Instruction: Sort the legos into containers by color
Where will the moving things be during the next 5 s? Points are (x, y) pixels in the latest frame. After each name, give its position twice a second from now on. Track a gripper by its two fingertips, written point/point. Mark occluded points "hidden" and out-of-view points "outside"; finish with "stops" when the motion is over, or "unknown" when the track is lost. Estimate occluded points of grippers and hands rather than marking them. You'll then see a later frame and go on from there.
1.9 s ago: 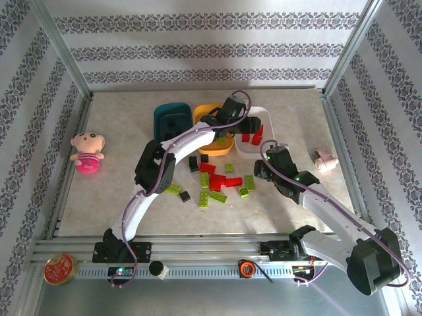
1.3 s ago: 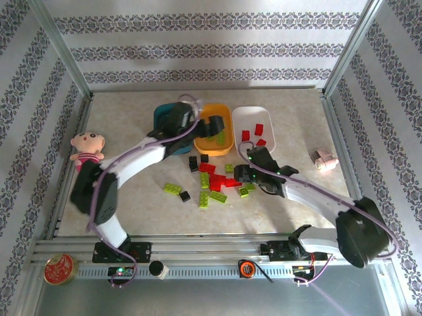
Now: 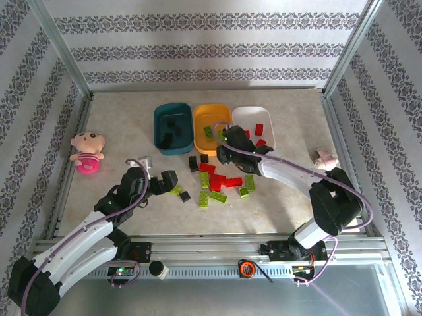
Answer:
long green lego brick: (173, 189) (173, 189) (173, 189) hidden hidden hidden hidden (207, 138) stops
robot's left gripper: (153, 175)/(173, 171) (152, 179)/(172, 175) (155, 185)/(175, 182) (162, 180)/(185, 181) (162, 182)/(183, 184) (165, 184)/(179, 186) (193, 144)/(206, 144) (203, 125)/(221, 125) (183, 152)/(204, 152) (169, 198)/(188, 201) (177, 193)/(193, 195)
robot's right gripper: (220, 148)/(225, 148) (208, 124)/(216, 125) (209, 128)/(223, 128) (217, 152)/(232, 151) (221, 151)/(236, 150) (222, 151)/(237, 150) (231, 153)/(246, 154) (237, 162)/(252, 163) stops

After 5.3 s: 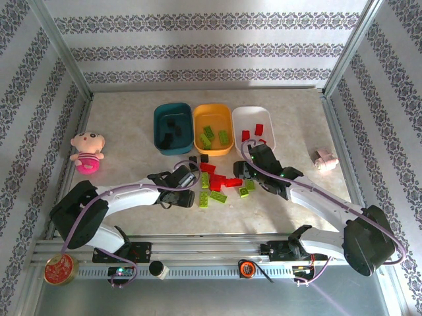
small green lego brick: (244, 192) (244, 192) (244, 192) (244, 192) (244, 192) hidden hidden hidden (220, 147) stops
robot's left gripper: (178, 194)/(191, 197) (179, 185)/(189, 187) (170, 133)/(181, 132) (169, 122)/(189, 119) (159, 157)/(178, 153) (159, 170)/(176, 165) (159, 174)/(175, 168) (158, 177)/(174, 171) (156, 178)/(171, 172) stops
robot's right gripper: (237, 162)/(252, 163) (237, 161)/(253, 162) (238, 161)/(253, 162) (240, 167)/(255, 168) (238, 182)/(253, 182) (236, 189)/(247, 188) (236, 185)/(242, 185) (212, 134)/(218, 134) (207, 129)/(220, 129) (232, 155)/(247, 155) (243, 184)/(256, 183)

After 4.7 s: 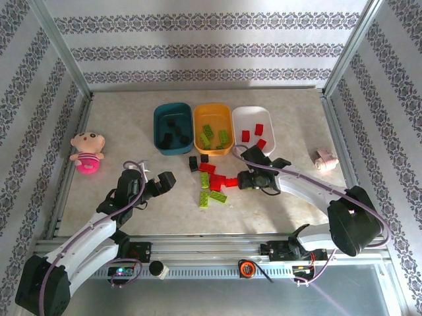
long green lego brick: (249, 182) hidden hidden hidden (214, 140) stops
long green lego brick: (204, 199) (204, 199) (204, 199) (204, 199) (204, 199) hidden hidden hidden hidden (218, 135) (218, 135)
robot's left gripper: (156, 180)/(173, 174) (157, 180)/(173, 173) (157, 180)/(173, 173) (159, 180)/(175, 174) (167, 180)/(183, 176) (195, 191)/(212, 196) (197, 194)/(210, 200) (194, 198)/(200, 201) (197, 151)/(202, 152) (209, 127)/(219, 126) (194, 125)/(210, 123)
robot's right gripper: (241, 177)/(256, 176) (241, 182)/(253, 181) (245, 178)/(251, 177) (215, 139)/(220, 138) (207, 127)/(219, 127) (218, 138)/(232, 138) (224, 136)/(239, 137) (227, 138)/(242, 139) (236, 153)/(251, 154) (233, 185)/(247, 182) (223, 197)/(237, 192)

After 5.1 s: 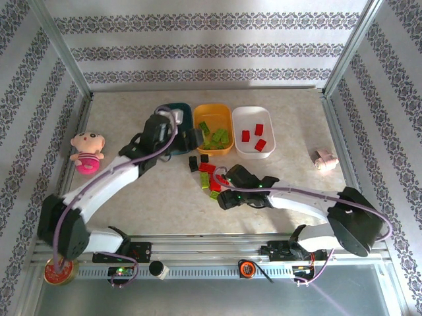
long green lego brick: (218, 197) hidden hidden hidden hidden (214, 142) stops
robot's left gripper: (184, 133)/(201, 132) (151, 172)/(172, 169) (149, 174)/(171, 171) (152, 177)/(174, 174) (162, 180)/(182, 177) (178, 176)/(194, 176) (189, 161)/(201, 161) (185, 162)/(194, 162) (181, 164)/(193, 165) (178, 147)/(186, 147) (171, 127)/(183, 124)
robot's right gripper: (219, 196)/(233, 191) (208, 198)/(221, 191) (210, 198)/(214, 195) (205, 147)/(210, 146) (205, 132)/(217, 131) (213, 136)/(229, 135) (224, 146)/(239, 145) (226, 145)/(241, 145) (226, 145)/(241, 145) (229, 147)/(244, 147) (227, 164)/(243, 163)

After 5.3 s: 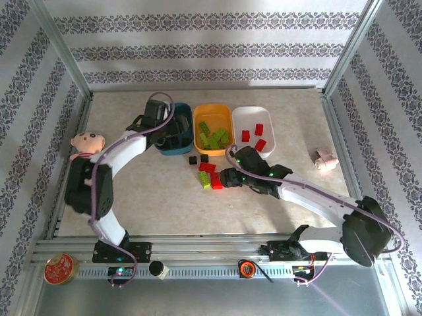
long green lego brick: (204, 180) (204, 180) hidden hidden hidden hidden hidden hidden (218, 139) stops
robot's left gripper: (169, 125)/(184, 121) (143, 158)/(163, 152) (137, 170)/(158, 164) (138, 171)/(158, 165) (138, 172)/(159, 165) (137, 171)/(157, 164) (136, 171)/(156, 164) (144, 175)/(163, 168) (149, 176)/(167, 170) stops
robot's right gripper: (222, 171)/(237, 169) (194, 175)/(206, 171) (195, 178)/(204, 174) (190, 180)/(199, 175) (187, 180)/(199, 174) (189, 185)/(201, 178) (190, 181)/(195, 178) (204, 133)/(210, 132) (210, 129)/(224, 128) (211, 183)/(226, 179) (209, 191)/(223, 188)

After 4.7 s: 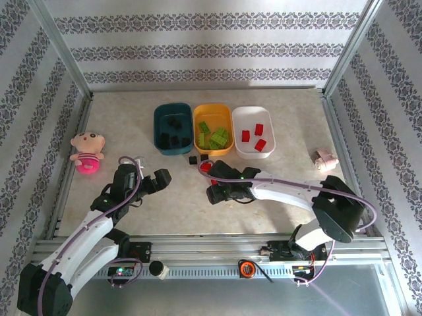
red lego brick: (217, 184) hidden hidden hidden hidden hidden hidden hidden (251, 149) stops
robot's right gripper: (210, 191)/(225, 187) (207, 186)/(220, 183) (207, 181)/(221, 178) (208, 178)/(221, 175) (212, 179)/(221, 177) (238, 135)/(246, 136) (240, 131)/(255, 134) (229, 166)/(251, 168) (226, 175)/(244, 176) (230, 153)/(242, 155) (248, 125)/(261, 129)

